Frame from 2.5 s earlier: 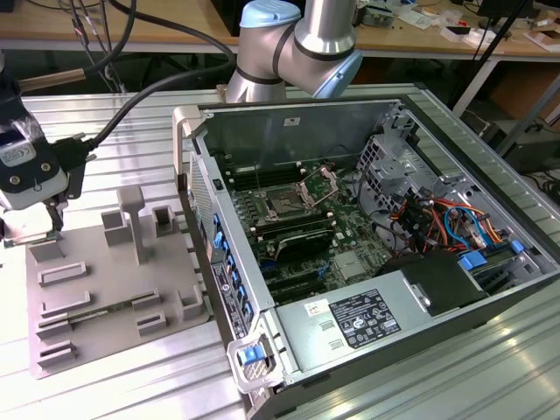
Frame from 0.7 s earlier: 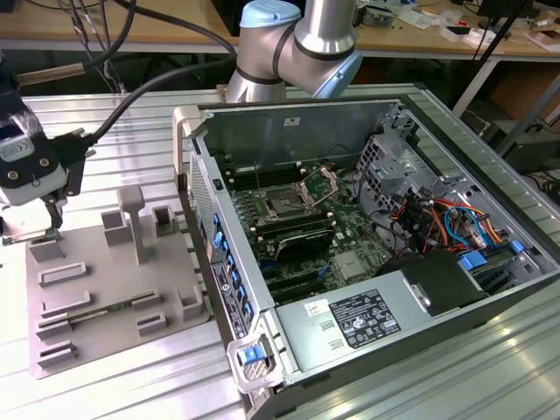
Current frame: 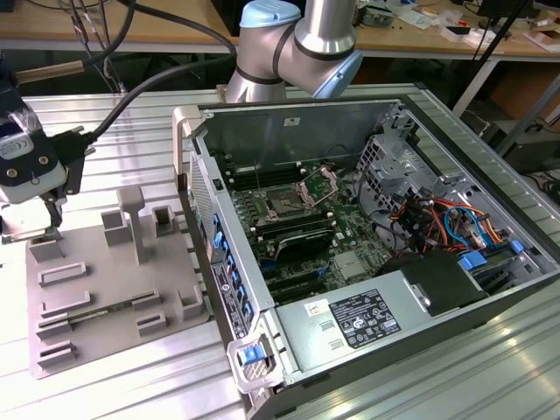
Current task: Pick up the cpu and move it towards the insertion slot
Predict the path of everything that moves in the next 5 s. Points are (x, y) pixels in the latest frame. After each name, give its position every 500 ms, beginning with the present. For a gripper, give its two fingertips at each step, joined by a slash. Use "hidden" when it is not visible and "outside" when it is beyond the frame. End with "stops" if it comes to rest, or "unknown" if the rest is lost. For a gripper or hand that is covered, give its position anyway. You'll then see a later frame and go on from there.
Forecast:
square silver CPU chip: (25, 220) (25, 219) (24, 218) (23, 216) (23, 214) (22, 213) (22, 212) (21, 211) stops
gripper: (55, 217)/(5, 227) (55, 216)/(4, 226) (54, 215)/(4, 225) (54, 214)/(3, 224) (53, 212)/(2, 222) (53, 211)/(2, 221) (52, 210)/(1, 220) (52, 209)/(1, 219) stops

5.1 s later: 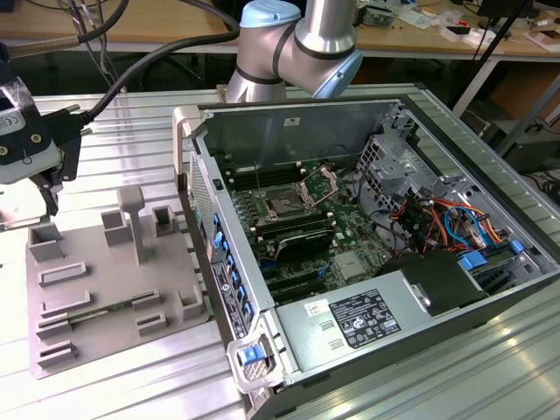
square silver CPU chip: (19, 207) (19, 205) (18, 203) (16, 200) (15, 197) (13, 195) (12, 192) (11, 190) (10, 188) (9, 186) (8, 184)
gripper: (51, 205)/outside (51, 204)/outside (50, 203)/outside (49, 200)/outside (47, 196)/outside (46, 194)/outside (45, 193)/outside (44, 190)/outside (43, 188)/outside (42, 184)/outside (41, 182)/outside

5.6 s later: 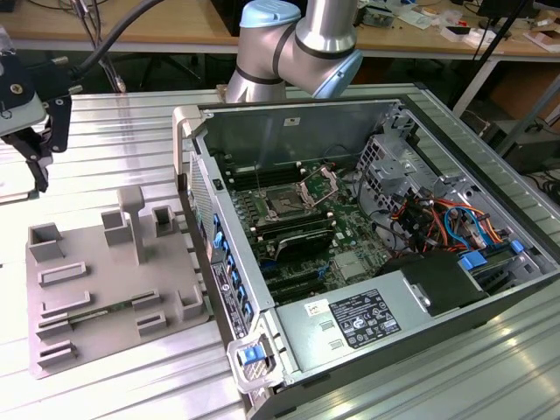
square silver CPU chip: (7, 181) (11, 181) (14, 181) (18, 181) (21, 181) (24, 181) (25, 181) (27, 181) (28, 181) (30, 181) (33, 180)
gripper: (41, 181)/outside (46, 181)/outside (50, 180)/outside (54, 180)/outside (56, 180)/(0, 189) (57, 180)/(2, 189) (59, 179)/(3, 189) (60, 179)/(5, 189) (61, 179)/(6, 188) (63, 179)/(8, 188) (66, 179)/(11, 188)

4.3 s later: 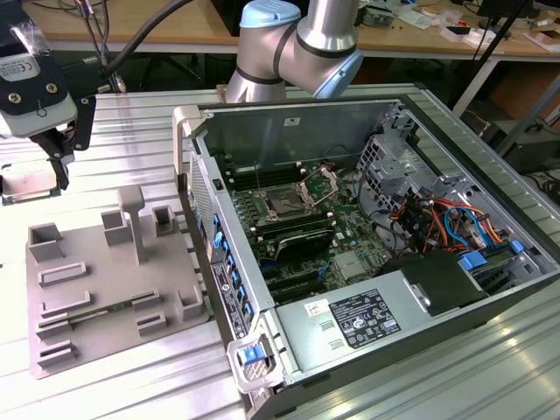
square silver CPU chip: (29, 181) (32, 181) (36, 180) (39, 180) (44, 179) (53, 178) (70, 175) (77, 175) (82, 174) (87, 174) (92, 174)
gripper: (62, 179)/(7, 188) (65, 179)/(10, 188) (68, 178)/(13, 188) (71, 178)/(17, 187) (75, 178)/(21, 187) (89, 176)/(37, 185) (102, 174)/(51, 183) (105, 174)/(54, 183) (109, 174)/(59, 182) (115, 173)/(65, 181) (120, 172)/(71, 181)

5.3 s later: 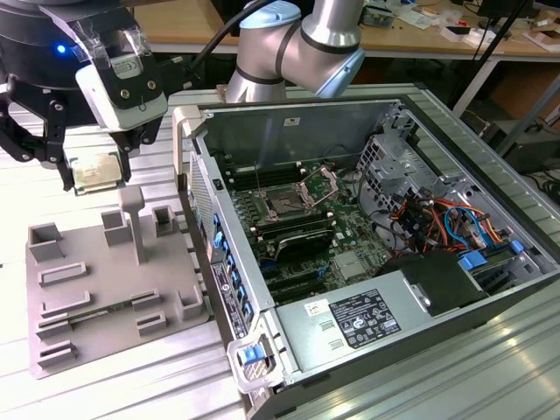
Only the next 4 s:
square silver CPU chip: (96, 173) (101, 173) (106, 172) (111, 171) (115, 171) (120, 170) (124, 170) (128, 169) (132, 169)
gripper: (123, 172)/(75, 180) (128, 171)/(80, 180) (132, 171)/(85, 179) (138, 170)/(90, 178) (142, 170)/(95, 178) (146, 169)/(99, 177) (149, 169)/(103, 177) (153, 168)/(107, 176) (156, 168)/(111, 176)

